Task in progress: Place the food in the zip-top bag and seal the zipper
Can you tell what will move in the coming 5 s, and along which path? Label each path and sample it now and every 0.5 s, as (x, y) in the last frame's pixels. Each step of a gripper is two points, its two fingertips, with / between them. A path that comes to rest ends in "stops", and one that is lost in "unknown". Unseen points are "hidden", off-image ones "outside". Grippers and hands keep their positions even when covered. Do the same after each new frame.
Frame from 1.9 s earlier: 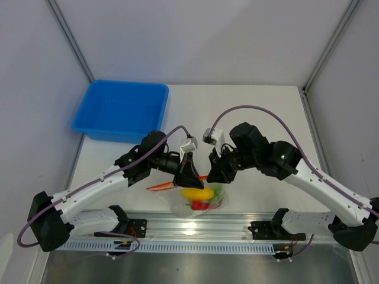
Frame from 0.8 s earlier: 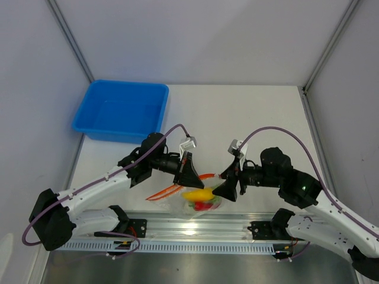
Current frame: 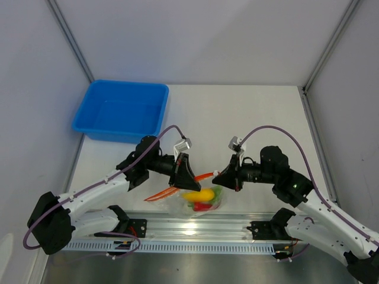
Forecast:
clear zip-top bag with orange zipper: (189, 196) (188, 197) (186, 199) (186, 199) (186, 198) (186, 198) (188, 197) (192, 196) (195, 195) (198, 194) (207, 190)
yellow mango: (198, 195) (195, 195) (194, 198) (195, 197) (195, 196) (195, 195) (197, 194) (199, 195) (200, 193) (201, 191) (208, 187)
red chili pepper: (203, 206) (200, 207) (199, 211) (200, 209) (200, 209) (200, 208) (201, 207) (204, 207) (206, 206) (207, 205) (213, 201)
green grapes: (214, 195) (213, 197) (212, 201) (212, 200) (212, 199) (213, 199) (214, 198) (217, 196) (219, 196) (220, 195) (225, 191)
robot's left gripper: (201, 187)/(201, 189) (203, 170)/(199, 188) (209, 165)/(209, 179) (210, 170)/(210, 177) (210, 175)/(210, 178) (211, 177)/(211, 177) (210, 176)/(210, 176) (207, 176)/(207, 176) (202, 178)/(202, 178) (193, 181)/(193, 181) (187, 182)/(187, 182)
robot's right gripper: (212, 180)/(212, 180) (209, 183)/(209, 183) (205, 189)/(205, 189) (204, 188)/(204, 188) (204, 185)/(204, 185) (206, 183)/(206, 183) (208, 181)/(208, 181) (212, 181)/(212, 181) (214, 179)/(214, 179) (218, 176)/(218, 176) (228, 169)/(228, 169)

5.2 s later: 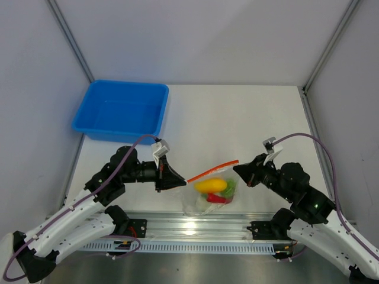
clear zip-top bag with orange zipper: (211, 189) (214, 186) (216, 181) (214, 181) (210, 187) (209, 190) (208, 192) (207, 194) (208, 192) (211, 181) (221, 159)
yellow mango: (211, 185) (218, 182) (217, 176) (216, 176) (212, 181) (211, 185) (210, 187) (210, 188) (212, 187) (214, 178) (224, 159)
red chili pepper: (217, 199) (223, 196) (226, 188) (225, 188) (222, 190) (219, 195) (215, 198) (215, 200) (215, 201) (213, 193) (217, 171)
green grapes: (227, 189) (232, 187) (230, 180) (228, 180) (225, 183) (224, 186) (222, 190) (222, 192) (222, 193) (223, 189) (227, 175)
white and green cauliflower: (204, 202) (209, 200) (213, 198) (212, 199) (208, 203) (203, 205) (198, 205) (197, 205) (197, 204) (197, 194) (203, 172)
robot's left gripper: (186, 182)/(186, 182) (185, 181)/(185, 181) (182, 182)/(182, 182) (183, 183)/(183, 183) (183, 187)/(183, 187) (183, 188)/(183, 188) (182, 189)/(182, 189) (181, 188)/(181, 188) (177, 174)/(182, 192) (155, 155)/(169, 168) (157, 163)/(170, 176)
robot's right gripper: (234, 166)/(234, 166) (247, 164)/(247, 164) (254, 162)/(254, 162) (224, 170)/(235, 165) (203, 171)/(208, 155) (197, 186)/(194, 173) (189, 192)/(188, 183) (190, 189)/(190, 189) (191, 186)/(191, 186) (196, 162)/(196, 162) (217, 128)/(217, 128)

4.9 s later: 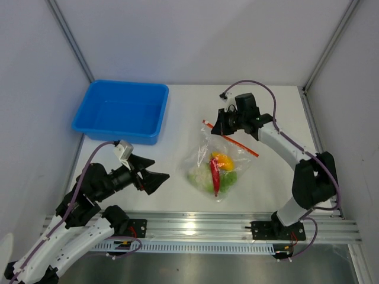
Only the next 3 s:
clear zip-top bag with orange zipper: (219, 162) (230, 143) (233, 148) stops
yellow mango: (222, 162) (234, 143) (240, 148) stops
red chili pepper: (215, 175) (226, 150) stops
green grapes: (226, 179) (233, 159) (231, 162) stops
white and green cauliflower: (202, 177) (211, 150) (216, 146) stops
robot's left gripper: (155, 161)/(169, 173) (163, 171)/(173, 183) (167, 172)/(176, 183) (167, 174)/(176, 184) (171, 169)/(182, 174) (176, 164)/(185, 168) (164, 167)/(161, 185)
robot's right gripper: (212, 132)/(212, 132) (234, 117)/(234, 117) (247, 134)/(247, 134) (245, 126)/(255, 134) (255, 127)/(271, 136) (239, 167)/(254, 172) (234, 178)/(247, 181)

